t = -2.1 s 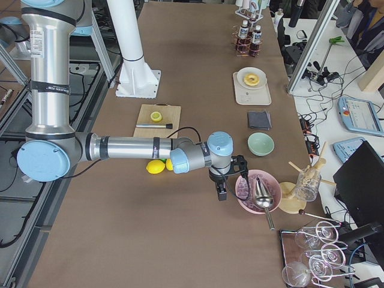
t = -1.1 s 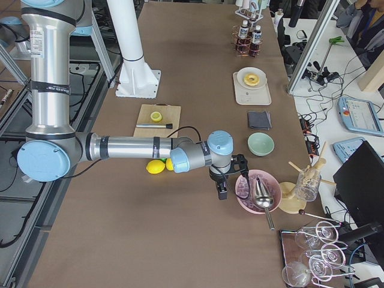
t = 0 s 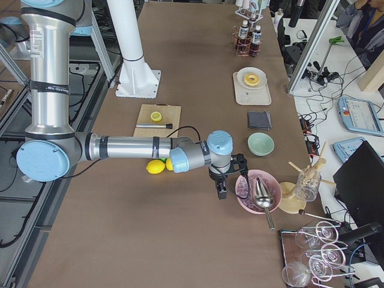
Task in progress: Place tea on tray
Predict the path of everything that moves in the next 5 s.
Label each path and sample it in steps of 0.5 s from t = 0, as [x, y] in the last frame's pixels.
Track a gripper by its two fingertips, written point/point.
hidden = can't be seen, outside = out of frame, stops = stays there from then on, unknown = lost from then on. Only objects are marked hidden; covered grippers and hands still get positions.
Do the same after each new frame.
robot's left gripper: outside/[223, 2] outside/[223, 1] outside [224, 1]/[224, 5] [227, 14]/[228, 18] [234, 18]/[235, 22] [240, 19]/[241, 24] [243, 19]/[243, 24] [243, 20]/[244, 25] stops

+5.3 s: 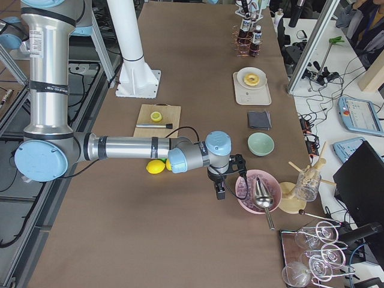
tea bottle with white cap: [244, 29] [243, 22] [238, 15] [230, 32] [219, 50] [207, 66] [203, 69] [201, 71] stops
robot's left gripper: [247, 16]/[248, 19] [246, 5]/[247, 7] outside [237, 10]/[237, 12] [223, 33]/[223, 36] [209, 50]/[209, 54] [204, 56]/[204, 60] [203, 57]/[203, 60] [203, 58]/[203, 62] [203, 52]/[202, 60] [210, 40]/[209, 48]
robot's right gripper: [215, 178]/[219, 196] [214, 178]/[219, 197] [214, 178]/[218, 197] [213, 178]/[218, 196] [213, 174]/[219, 192] [213, 172]/[219, 189] [213, 172]/[219, 189] [213, 171]/[219, 188] [214, 171]/[220, 188] [218, 163]/[224, 179] [227, 118]/[230, 133]

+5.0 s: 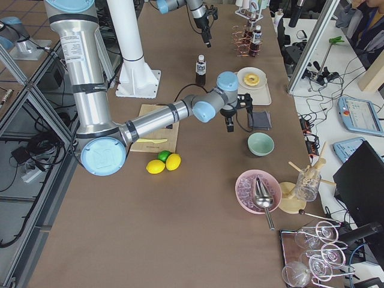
tea bottle with white cap: [200, 71] [200, 71] [200, 71] [200, 71] [200, 71] [201, 71] [205, 69] [211, 68] [235, 73] [260, 79] [259, 82]
robot's left gripper: [211, 39]/[210, 47] [221, 24]/[220, 31] [226, 15]/[224, 22] [225, 11]/[222, 17] [223, 11]/[220, 16] stops
robot's right gripper: [227, 114]/[229, 129] [215, 67]/[214, 80] [199, 47]/[198, 58] [201, 45]/[200, 54] [203, 51]/[203, 59] [202, 55]/[202, 61] [202, 57]/[202, 60] [211, 51]/[211, 54] [244, 53]/[244, 56] [264, 61]/[265, 64] [266, 66]/[267, 69]

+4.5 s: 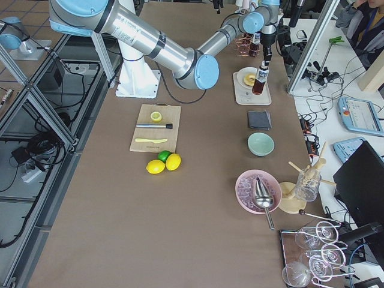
robot's left gripper: [222, 8]/[219, 14] [222, 8]/[219, 14] [222, 8]/[219, 14] [222, 8]/[219, 14] [222, 9]/[219, 14] [222, 6]/[219, 12] outside outside outside stops
robot's right gripper: [264, 61]/[265, 64] [266, 66]/[267, 69] [262, 68]/[263, 71] [262, 68]/[263, 72] [262, 68]/[263, 72] [267, 63]/[271, 72] [269, 89]/[276, 101] [250, 127]/[258, 143] [230, 161]/[237, 180] [219, 175]/[224, 195] [219, 174]/[225, 194]

